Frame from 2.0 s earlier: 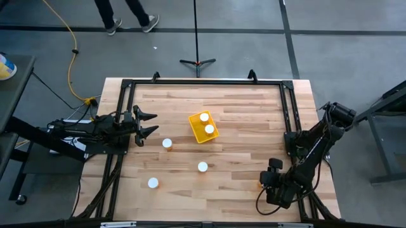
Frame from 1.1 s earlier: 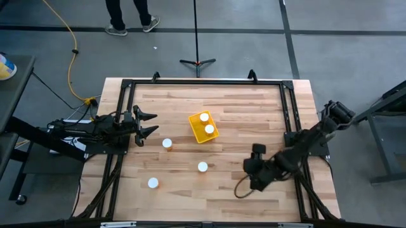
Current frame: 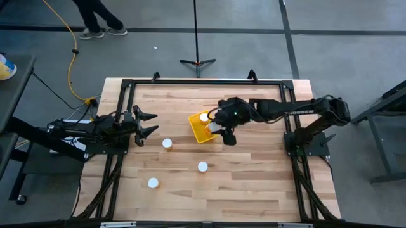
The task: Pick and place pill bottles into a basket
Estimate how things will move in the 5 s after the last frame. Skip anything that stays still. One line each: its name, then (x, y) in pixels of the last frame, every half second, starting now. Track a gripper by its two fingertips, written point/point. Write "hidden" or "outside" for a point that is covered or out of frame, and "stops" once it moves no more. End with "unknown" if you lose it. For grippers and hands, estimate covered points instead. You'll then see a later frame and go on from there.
orange pill bottle with white cap: (212, 128) (207, 117) (200, 118) (197, 120) stops
robot's right gripper: (212, 133)/(211, 124) (208, 122)/(207, 113) (200, 121)/(199, 112) (198, 122)/(196, 115) (197, 124)/(196, 117) (198, 124)/(196, 114) (192, 119)/(191, 108) (208, 118)/(207, 105) (235, 137)/(236, 123) (235, 151)/(235, 138) (228, 155)/(228, 142)

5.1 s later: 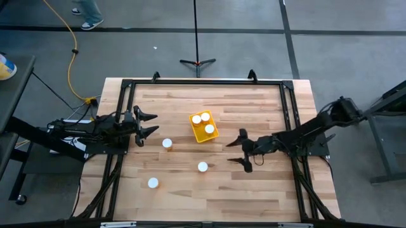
orange pill bottle with white cap: (202, 168) (202, 168) (202, 168) (202, 168) (202, 168) (202, 168) (202, 168) (202, 168) (202, 168) (200, 163) (199, 149)
robot's right gripper: (227, 159)/(226, 147) (224, 174)/(223, 161) (212, 171)/(212, 159) (205, 174)/(204, 162) (204, 173)/(203, 161) (203, 174)/(203, 162) (200, 176)/(199, 164) (200, 174)/(200, 165) (200, 173)/(199, 165) (196, 168)/(195, 159) (190, 153)/(191, 145)

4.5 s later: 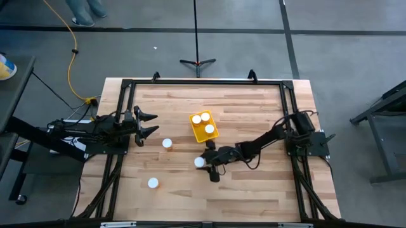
orange pill bottle with white cap: (200, 163) (199, 149) (198, 136) (198, 125) (199, 127) stops
robot's right gripper: (196, 168)/(195, 159) (190, 153)/(191, 145) (188, 134)/(191, 126) (193, 126)/(197, 120) (194, 127)/(198, 120) (192, 128)/(197, 119) (195, 141)/(198, 129) (225, 154)/(226, 145) (241, 133)/(242, 125) (248, 122)/(250, 114) (247, 121)/(250, 114)

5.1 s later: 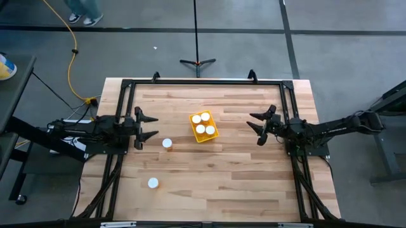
orange pill bottle with white cap: (167, 144) (167, 144) (167, 144) (167, 144) (167, 144) (167, 144) (169, 143) (174, 138) (184, 134) (200, 136) (200, 133)
robot's left gripper: (158, 119)/(159, 131) (160, 121)/(161, 136) (166, 130)/(166, 143) (168, 134)/(168, 149) (169, 138)/(168, 152) (170, 139)/(169, 152) (171, 141)/(170, 150) (176, 133)/(175, 142) (186, 128)/(187, 138) (201, 131)/(202, 141) (201, 130)/(203, 139)

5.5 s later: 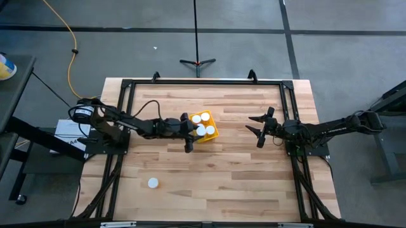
robot's left gripper: (203, 129)/(205, 137) (201, 128)/(203, 137) (201, 130)/(203, 140) (201, 126)/(203, 141) (180, 153)/(179, 165) (161, 169)/(160, 182) (156, 174)/(156, 187) stops

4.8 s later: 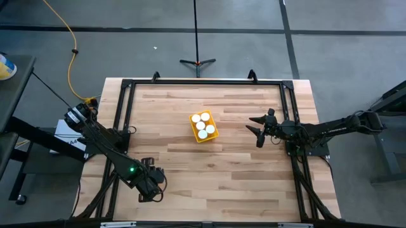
orange pill bottle with white cap: hidden hidden (185, 156) (198, 145) (209, 139) (212, 137) (212, 136) stops
robot's left gripper: (155, 177)/(155, 188) (160, 172)/(160, 183) (182, 153)/(180, 163) (200, 138)/(197, 149) (213, 133)/(209, 143) (216, 130)/(212, 139) (215, 130)/(211, 139) (213, 125)/(209, 135) (212, 124)/(208, 134) (210, 118)/(206, 133) (199, 130)/(199, 132)

